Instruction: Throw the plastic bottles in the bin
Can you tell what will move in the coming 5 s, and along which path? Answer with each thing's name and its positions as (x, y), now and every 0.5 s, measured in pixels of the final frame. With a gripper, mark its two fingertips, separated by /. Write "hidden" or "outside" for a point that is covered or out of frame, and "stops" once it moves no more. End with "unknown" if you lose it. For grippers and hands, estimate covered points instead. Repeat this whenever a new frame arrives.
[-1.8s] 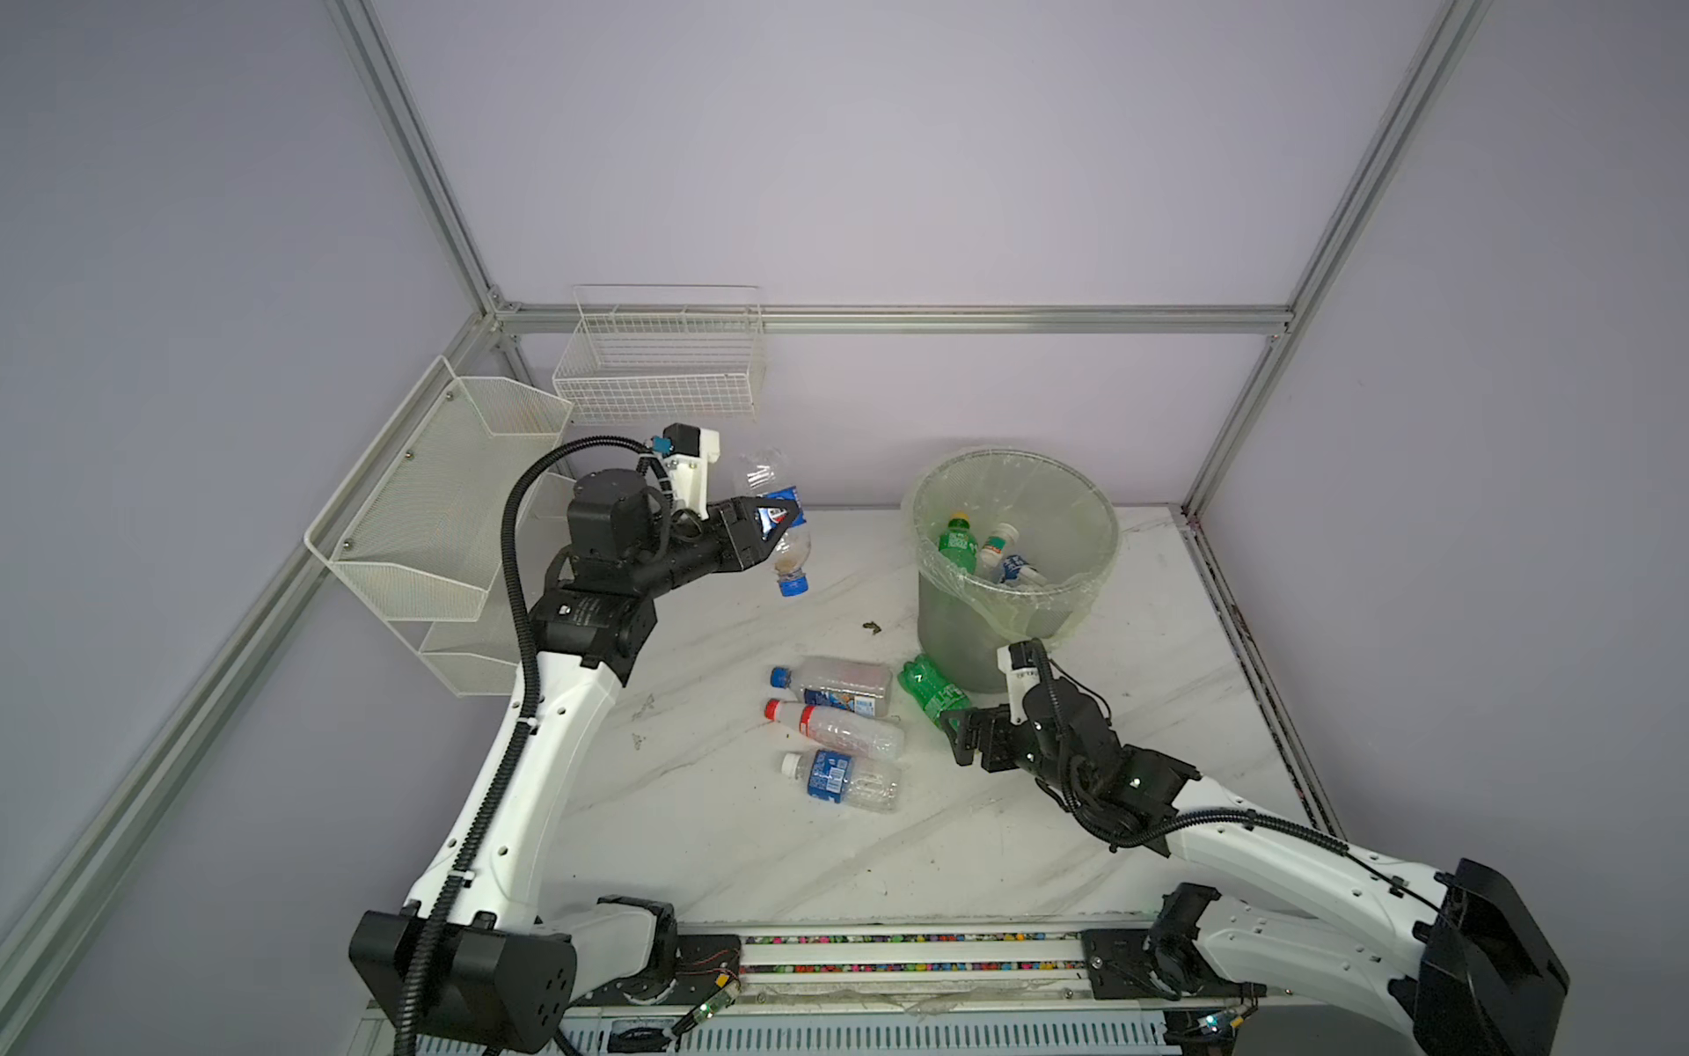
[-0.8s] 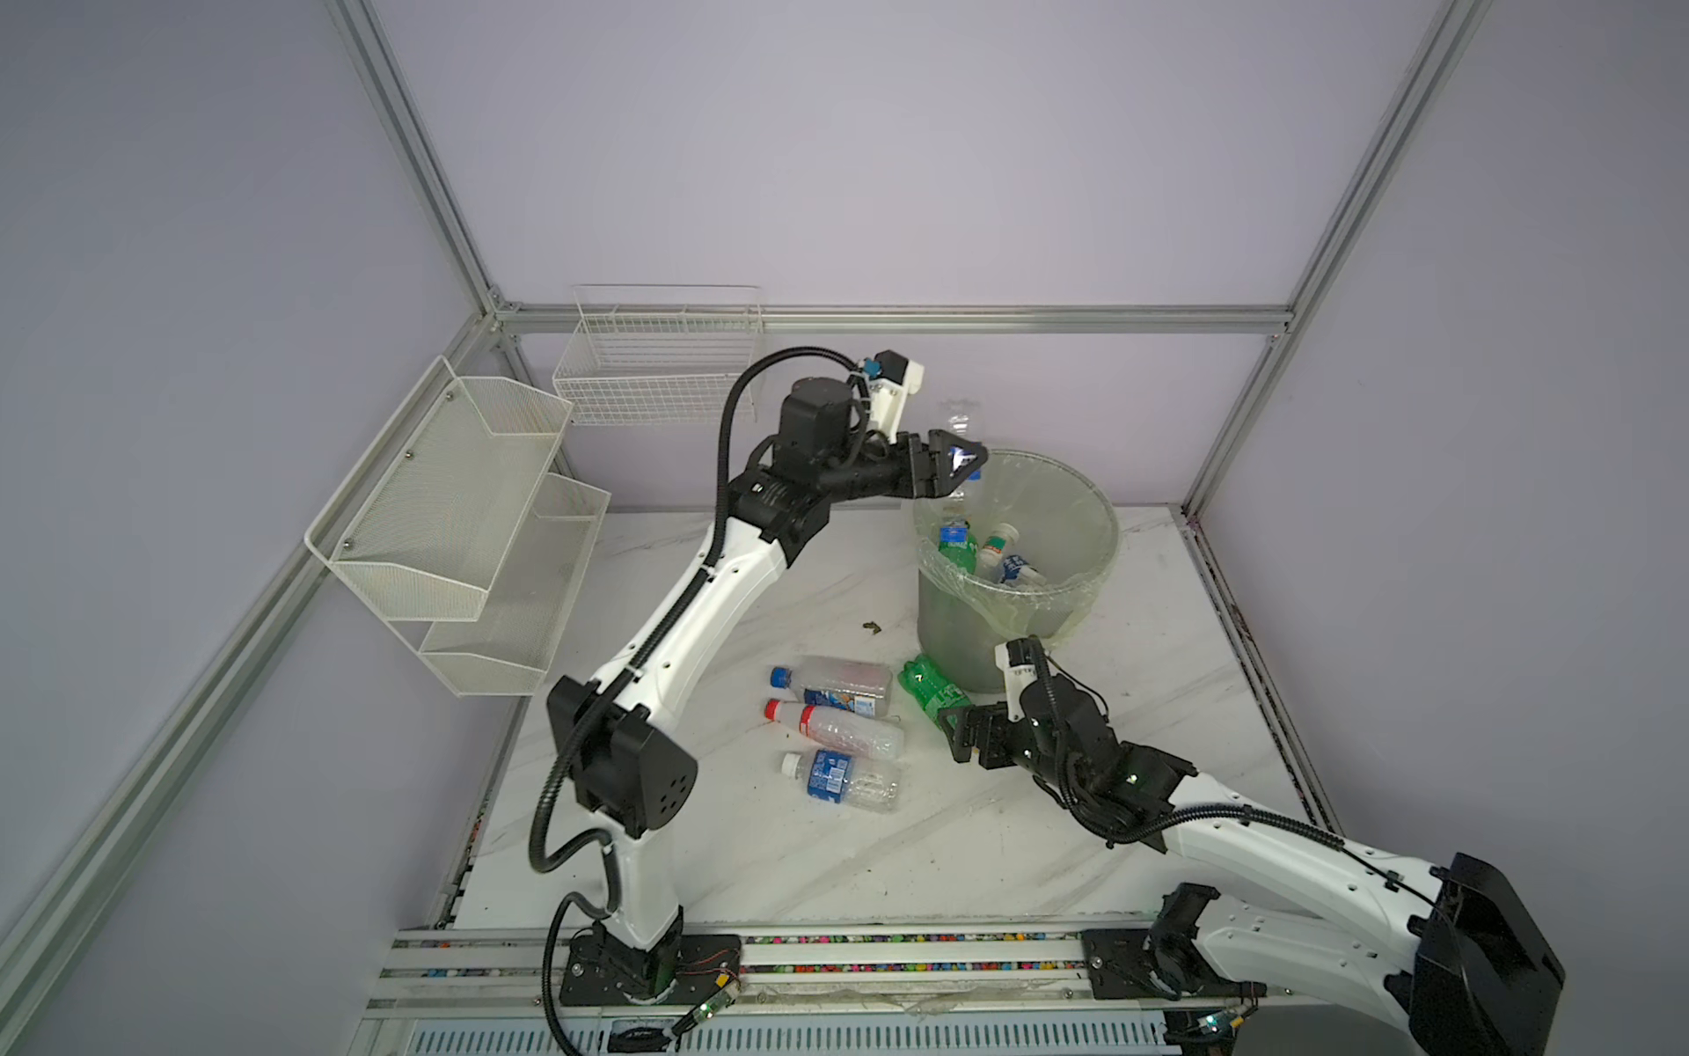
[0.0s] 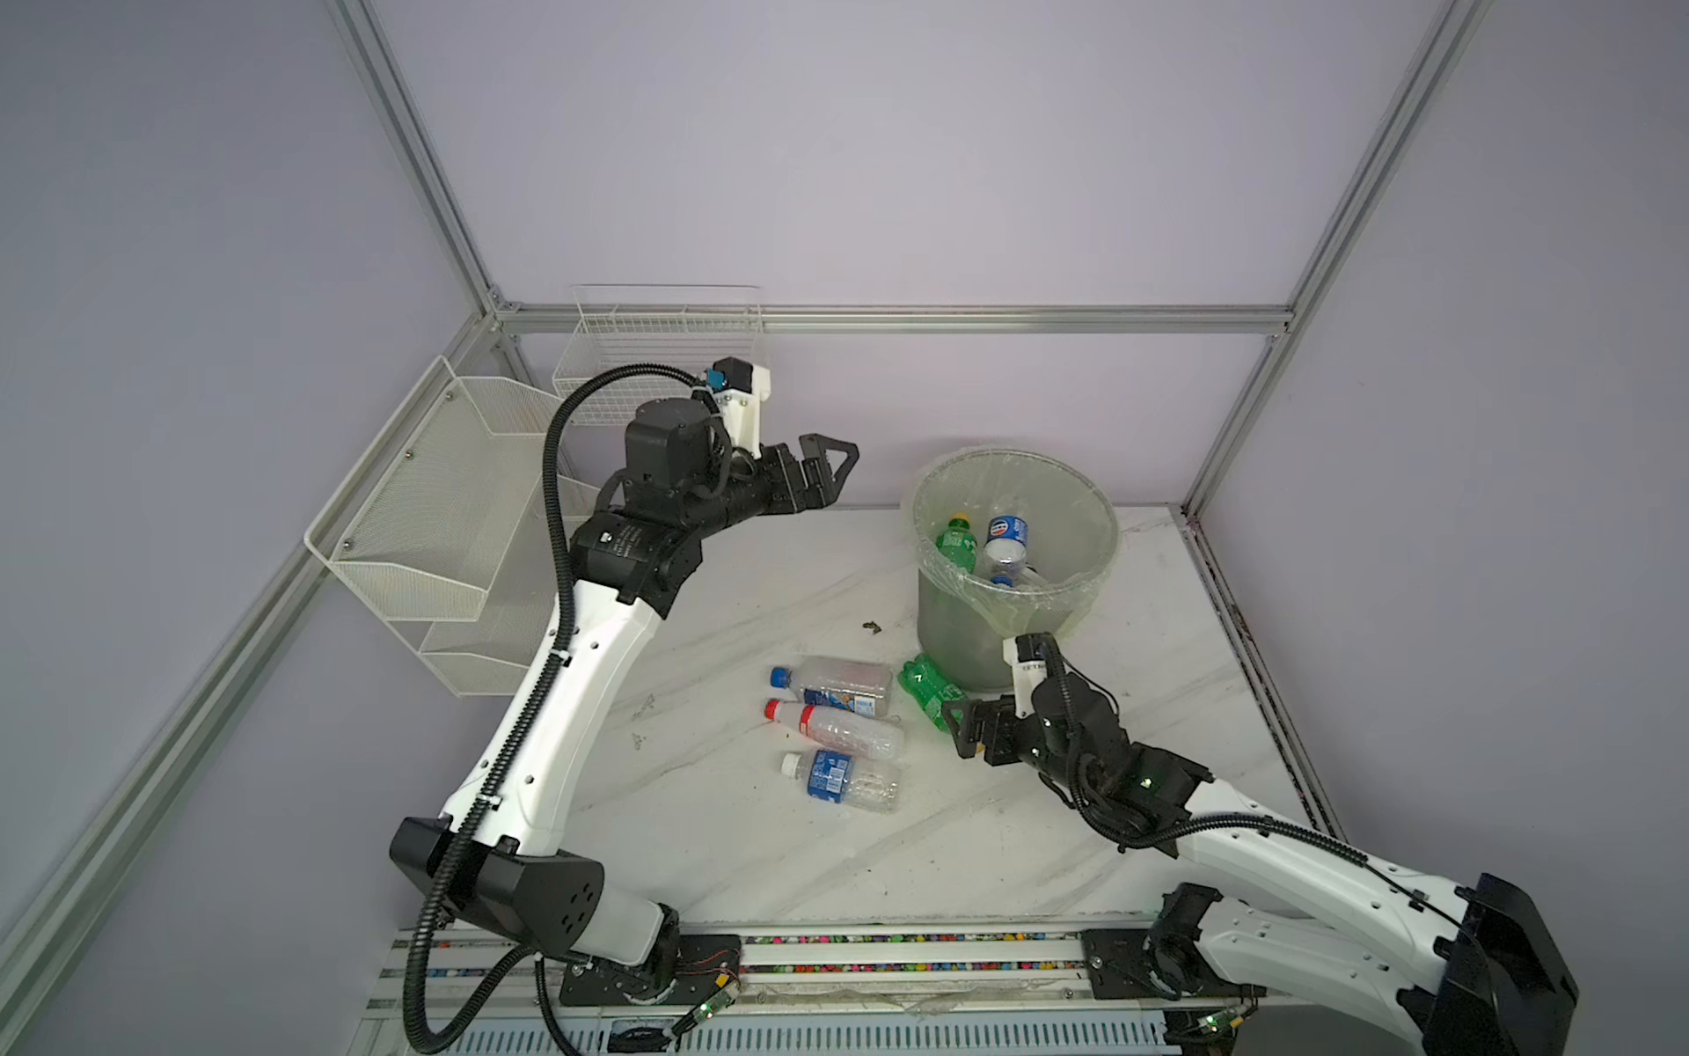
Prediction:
green plastic bottle: (937, 697) (937, 697) (937, 697) (937, 694) (934, 694) (931, 694) (926, 695) (924, 696) (934, 683) (933, 663) (911, 656)
robot's left gripper: (796, 458)/(856, 451) (747, 523)/(804, 505) (706, 566)/(761, 543) (689, 588)/(743, 565) stops
robot's right gripper: (943, 707)/(999, 701) (942, 718)/(1000, 711) (930, 720)/(989, 712) (913, 712)/(972, 702) (906, 716)/(963, 703) (915, 726)/(971, 713) (896, 710)/(951, 693) (909, 725)/(950, 711) (925, 723)/(955, 714) (929, 695)/(958, 686) (898, 701)/(927, 687)

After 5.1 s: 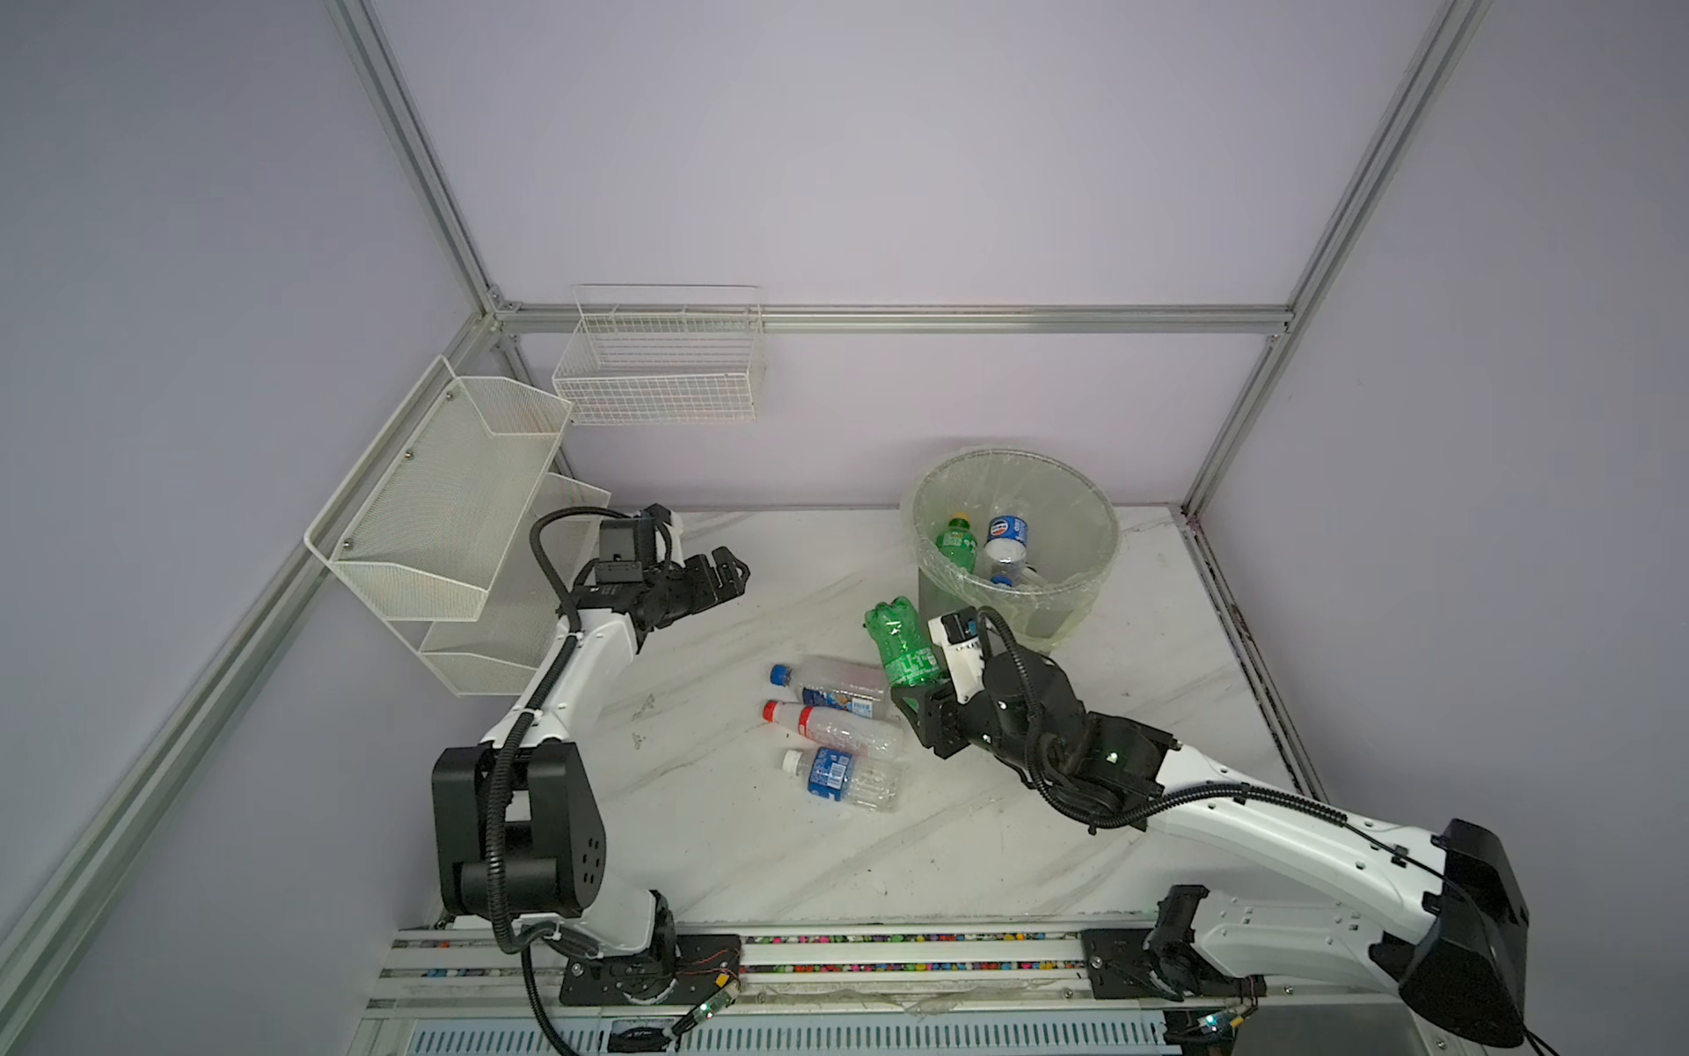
green plastic bottle: (905, 655) (1008, 599) (1111, 599) (1139, 611) (1069, 539) (1034, 515) (1045, 539) stops
robot's left gripper: (695, 593)/(747, 571) (694, 594)/(747, 571) (696, 597)/(748, 574) (697, 599)/(748, 576) (698, 601)/(749, 578) (698, 604)/(750, 580) (699, 604)/(750, 580) (700, 605)/(751, 580) (709, 612)/(755, 577) (733, 626)/(776, 582) (795, 659)/(844, 618)
robot's right gripper: (894, 693)/(924, 678) (978, 640)/(1010, 632) (1065, 637)/(1094, 633) (1097, 647)/(1124, 644) (1012, 558)/(1051, 561) (1033, 519)/(1101, 533) (998, 573)/(1057, 574) (928, 630)/(985, 617) (914, 681)/(973, 664) (938, 707)/(998, 694) (954, 711)/(1015, 704)

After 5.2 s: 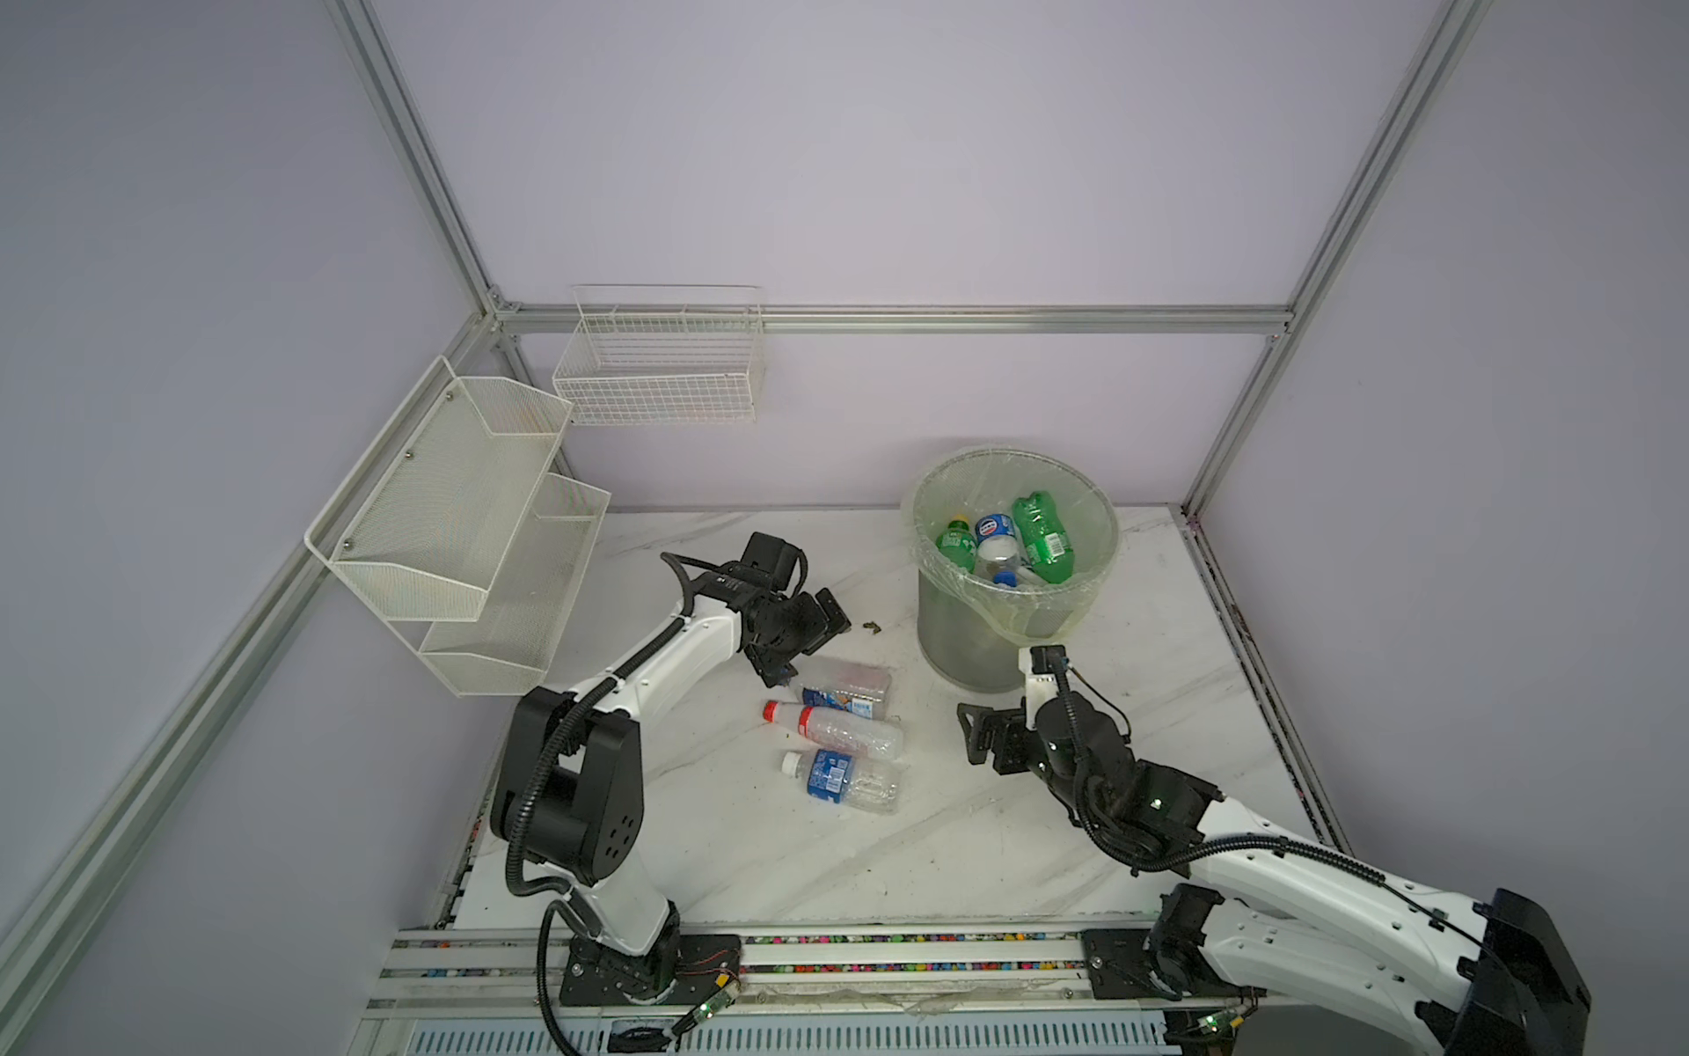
square blue-capped bottle: (837, 686) (838, 686) (841, 686) (842, 685) (845, 674) (849, 649) (840, 631) (832, 607) (817, 587) (792, 561) (794, 532)
robot's left gripper: (798, 669)/(848, 628) (805, 682)/(855, 645) (809, 698)/(854, 668) (813, 690)/(851, 665) (825, 673)/(858, 650) (825, 643)/(856, 618) (818, 633)/(848, 609) (814, 612)/(844, 589) (791, 581)/(821, 559) (763, 560)/(794, 539) (767, 529)/(795, 519)

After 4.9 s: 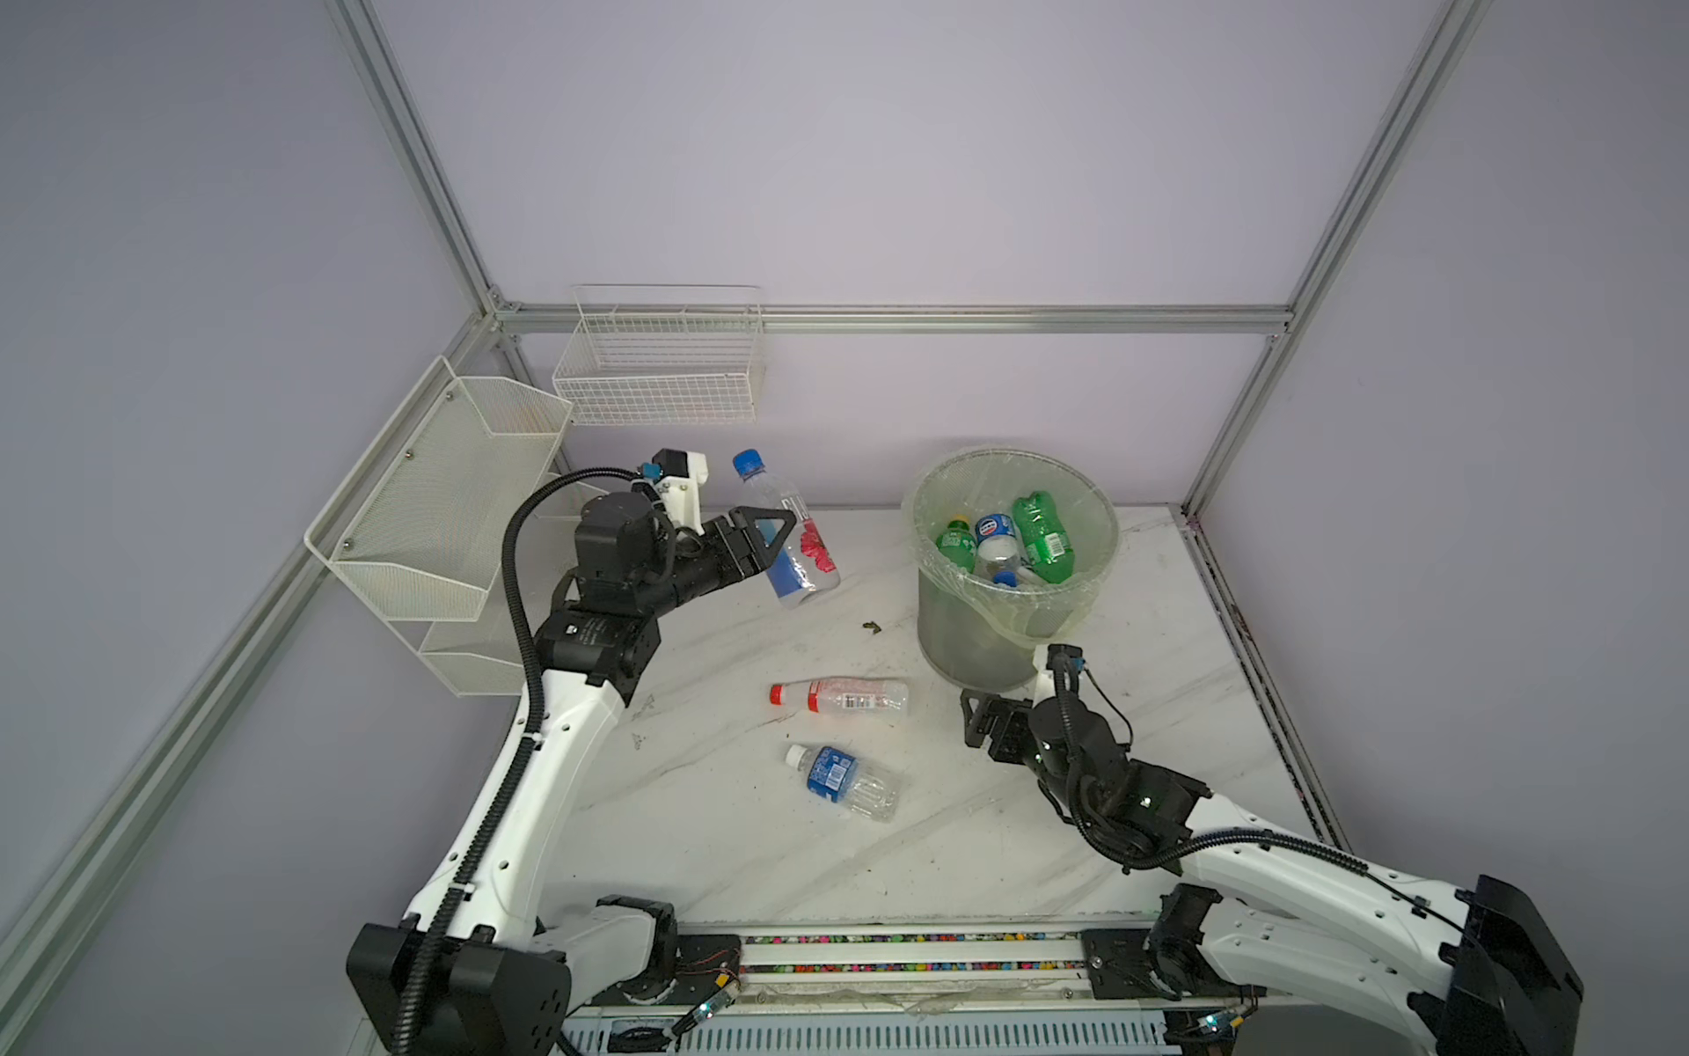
square blue-capped bottle: (792, 533) (805, 525) (821, 517) (917, 528) (1013, 539) (1032, 541) stops
robot's left gripper: (763, 531)/(792, 518) (781, 519)/(805, 516) (800, 513)/(824, 506) (905, 457)/(954, 440) (788, 444)/(843, 424) (719, 528)/(767, 498) (689, 561)/(734, 530) (684, 568)/(730, 537) (684, 576)/(733, 545) stops
robot's right gripper: (963, 694)/(1021, 704) (958, 698)/(1017, 708) (959, 698)/(1018, 708) (973, 688)/(1030, 701) (974, 701)/(1032, 711) (963, 707)/(1024, 712) (937, 697)/(1000, 693) (901, 710)/(964, 694) (874, 719)/(933, 689) (844, 755)/(897, 711) (828, 786)/(874, 735)

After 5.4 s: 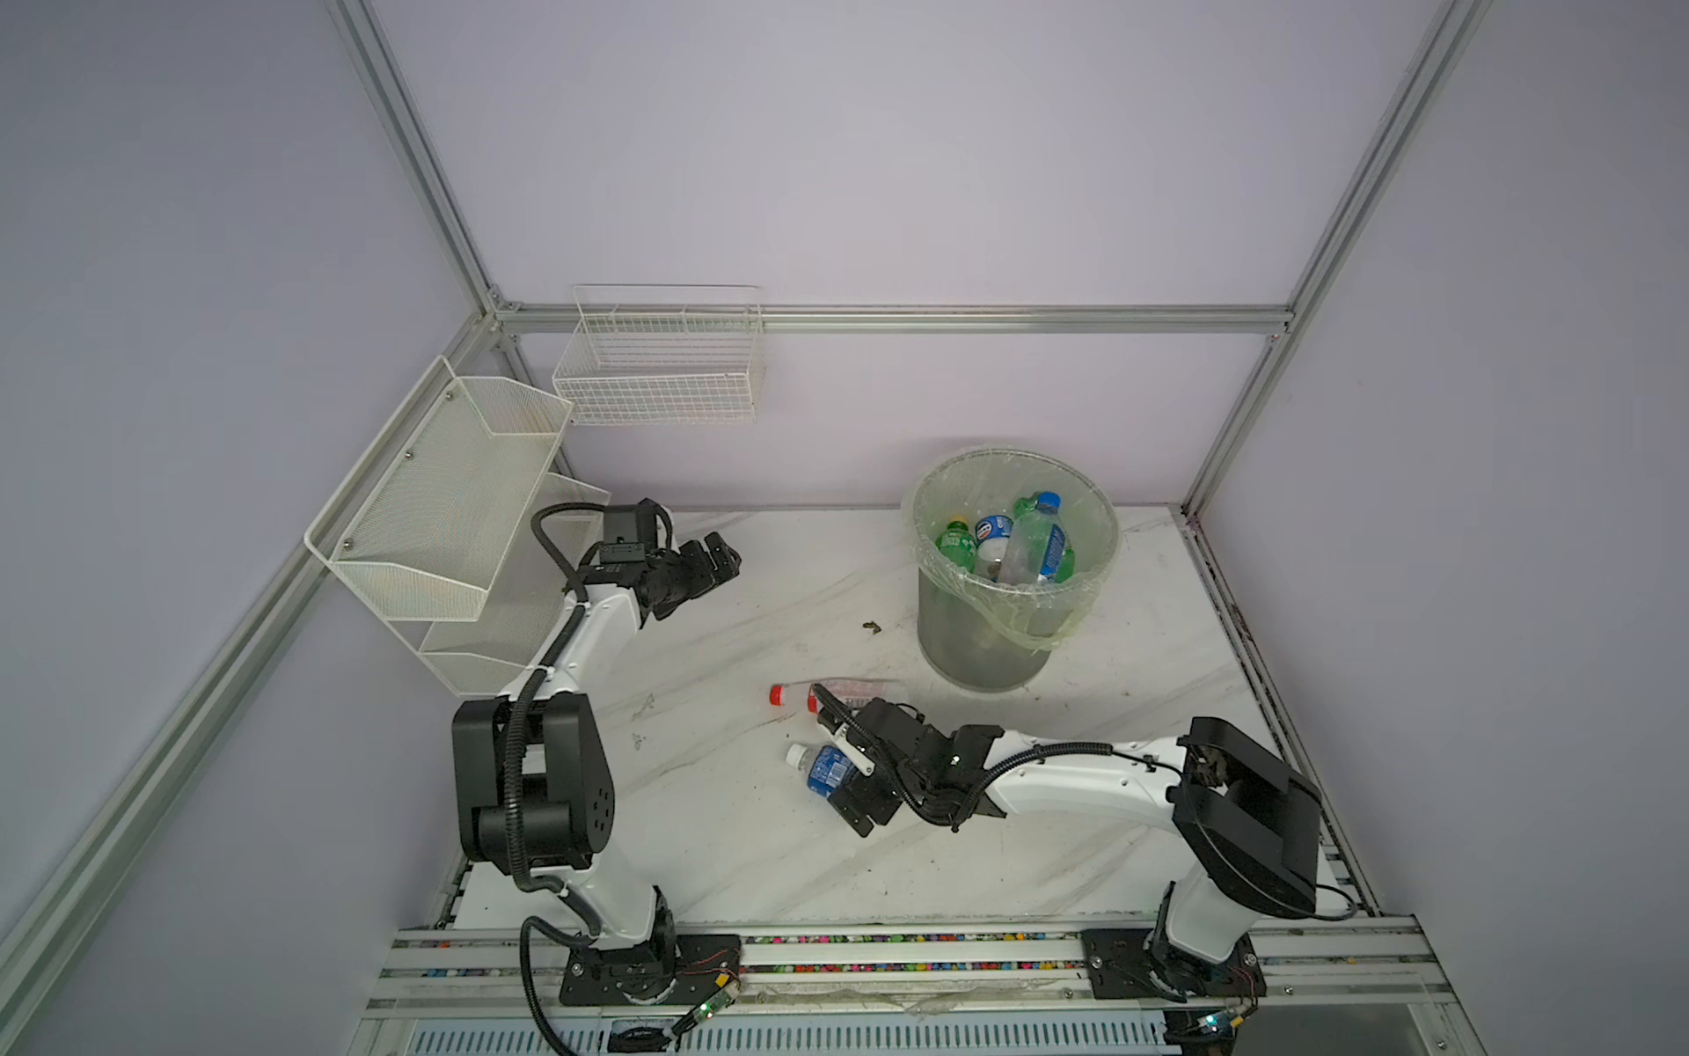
white-capped bottle with blue label: (844, 779) (842, 781) (844, 779) (841, 745) (860, 708) (936, 670) (1001, 639) (1041, 623) (1074, 589) (1060, 459) (1109, 513)
robot's right gripper: (832, 804)/(874, 750) (825, 810)/(859, 759) (835, 800)/(858, 764) (828, 766)/(856, 734) (839, 727)/(873, 698) (901, 682)/(939, 661) (982, 647)/(1020, 635) (1064, 644)/(1096, 641) (1019, 584)/(1062, 590) (1011, 491)/(1078, 512) (1047, 511)/(1109, 534)

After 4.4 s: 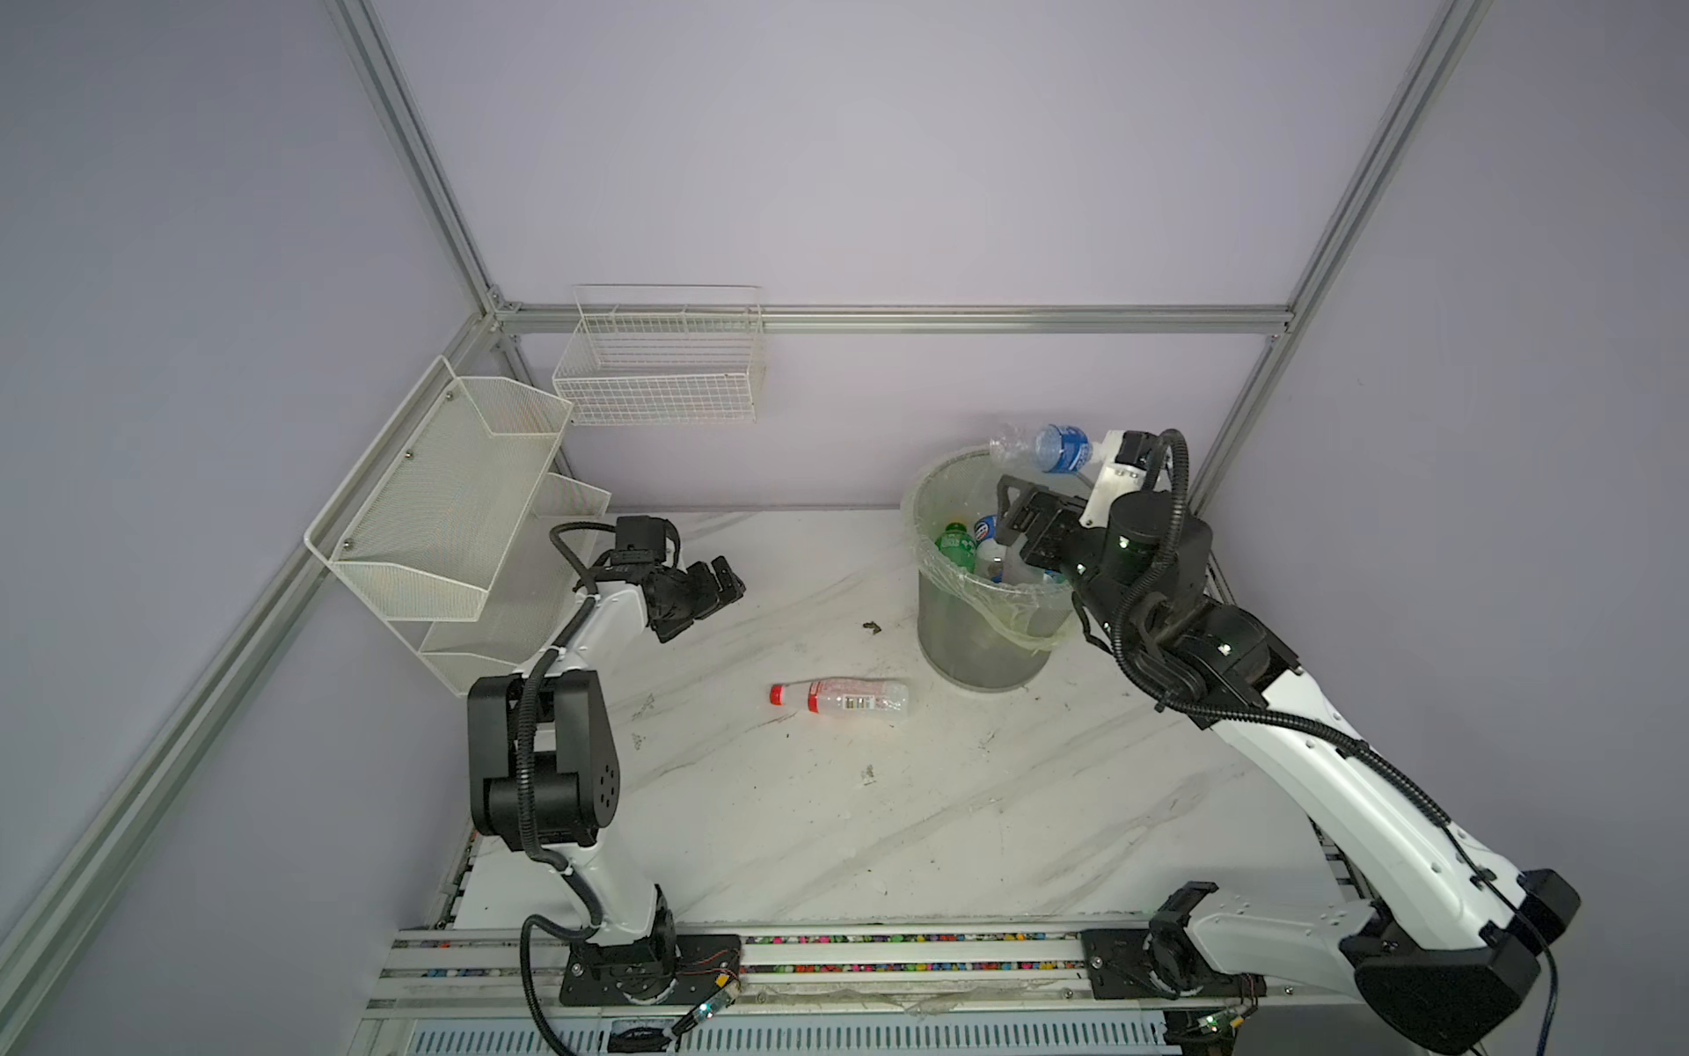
white-capped bottle with blue label: (1053, 451) (1102, 505) (1151, 559) (1195, 610) (1218, 655) (1229, 684) (1234, 695) (1239, 670) (1242, 611) (1245, 547) (1246, 543)
robot's right gripper: (1003, 480)/(1070, 501) (1053, 512)/(1114, 535) (1090, 477)/(1150, 513) (1190, 485)/(1229, 540) (1209, 579)/(1239, 639) (1215, 646)/(1245, 706) (1215, 673)/(1245, 724) (1228, 660)/(1244, 686) (1205, 574)/(1227, 598) (1207, 532)/(1232, 551) (1209, 525)/(1235, 532)

